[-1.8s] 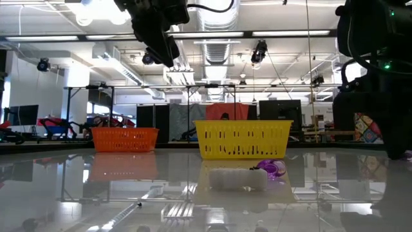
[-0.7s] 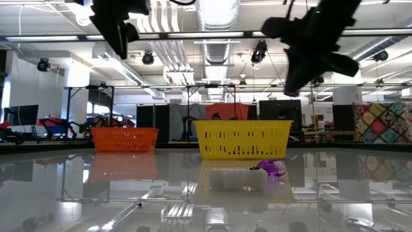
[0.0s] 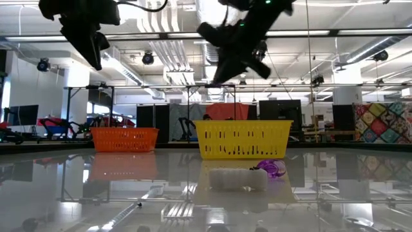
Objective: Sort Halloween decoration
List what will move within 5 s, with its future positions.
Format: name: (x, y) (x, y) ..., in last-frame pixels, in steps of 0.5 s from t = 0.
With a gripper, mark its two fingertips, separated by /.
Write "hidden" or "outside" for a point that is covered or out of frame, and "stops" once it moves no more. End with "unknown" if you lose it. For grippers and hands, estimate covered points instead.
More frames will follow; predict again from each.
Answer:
small dark purple trinket: (216, 84) (175, 93) (150, 107) (135, 111) hidden hidden hidden hidden hidden hidden hidden
robot's right gripper: (215, 86)/(215, 86) (173, 92)/(173, 92) (148, 108)/(148, 108) (135, 112)/(135, 112) (143, 114)/(148, 117) (203, 100)/(206, 101) (237, 79)/(240, 79) (295, 67)/(300, 68) (360, 73)/(363, 73) outside outside

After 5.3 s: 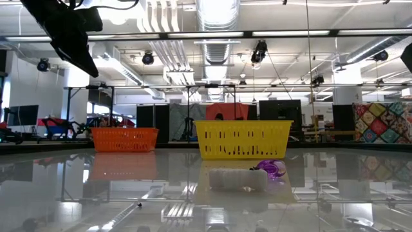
small violet trinket: hidden hidden hidden hidden hidden (279, 76) (210, 84) (166, 96) (148, 105) (140, 122) hidden
robot's left gripper: (97, 76)/(97, 74) (96, 76)/(96, 74) (96, 76)/(96, 74) (96, 76)/(96, 74) (96, 76)/(96, 74) (95, 77)/(95, 75) (91, 79)/(91, 77) (92, 79)/(92, 77) (90, 80)/(91, 79) (90, 81)/(91, 80) (92, 86)/(91, 84)
robot's right gripper: outside outside outside outside outside (298, 79)/(298, 79) (201, 80)/(201, 81) (165, 95)/(165, 95) (141, 106)/(141, 106) (139, 108)/(141, 110) (170, 99)/(176, 102)

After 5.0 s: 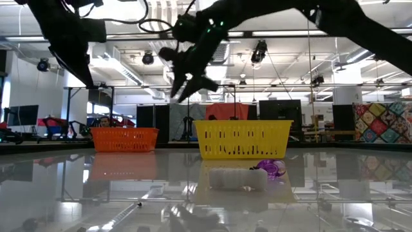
white plastic brush: (238, 179) (238, 179) (238, 179) (238, 179) (238, 179) (238, 179) (238, 179) (240, 178) (237, 163) (226, 126) (215, 92)
robot's left gripper: (92, 86)/(91, 84) (86, 83)/(84, 79) (86, 84)/(83, 79) (86, 84)/(83, 79) (85, 85)/(83, 79) (81, 86)/(79, 81) stops
robot's right gripper: (170, 99)/(176, 102) (214, 62)/(219, 67) (237, 57)/(240, 64) (257, 44)/(255, 55) (219, 77)/(221, 90) (240, 130)/(242, 139) (241, 150)/(244, 157) (253, 169)/(255, 175) (263, 208)/(263, 208) (234, 112)/(234, 112) (218, 85)/(218, 85)

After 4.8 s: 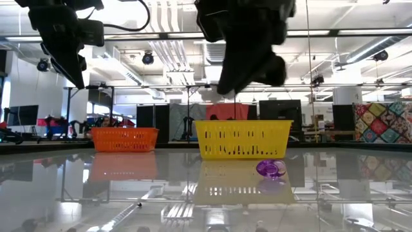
white plastic brush: (218, 92) (211, 91) (223, 107) (232, 110) hidden hidden hidden hidden hidden hidden hidden
robot's left gripper: (81, 87)/(80, 82) (82, 91)/(80, 86) (82, 95)/(79, 91) (74, 97)/(72, 92) (73, 97)/(72, 92) (61, 91)/(58, 84) (3, 85)/outside outside outside outside outside
robot's right gripper: (226, 93)/(227, 94) (216, 91)/(216, 91) (226, 107)/(226, 107) (237, 111)/(237, 112) (237, 112)/(239, 113) (237, 108)/(241, 110) (238, 96)/(243, 98) (257, 59)/(261, 63) (309, 19)/(313, 26) (390, 34)/(398, 38) outside

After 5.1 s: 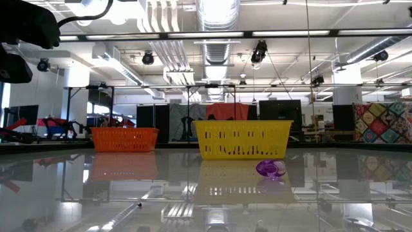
small pink trinket: hidden hidden hidden hidden hidden hidden (227, 81) (195, 79) (164, 84) (140, 100) (133, 119)
robot's left gripper: outside outside outside outside outside outside (29, 74)/(21, 66) (68, 65)/(66, 60) (73, 65)/(73, 61) (71, 67)/(71, 62) (65, 69)/(65, 63)
robot's right gripper: outside outside outside outside outside (363, 94)/(363, 94) (219, 75)/(220, 75) (192, 70)/(192, 70) (163, 78)/(163, 78) (140, 97)/(140, 97) (133, 111)/(134, 112)

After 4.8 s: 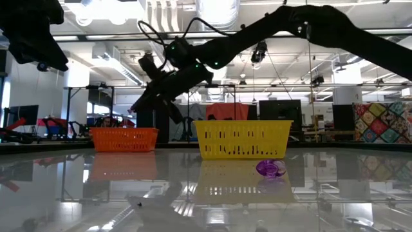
small pink trinket: (131, 111) (136, 131) (141, 147) stops
robot's left gripper: (66, 69)/(67, 63) (59, 71)/(58, 64) (36, 79)/(32, 72) (22, 75)/(13, 65) (13, 87)/outside outside outside outside outside outside outside
robot's right gripper: (133, 109)/(133, 109) (135, 108)/(139, 112) (162, 92)/(167, 99) (195, 94)/(201, 97) (220, 79)/(227, 80) (226, 24)/(234, 28) (229, 9)/(236, 15) (231, 1)/(238, 8) (231, 0)/(238, 7) stops

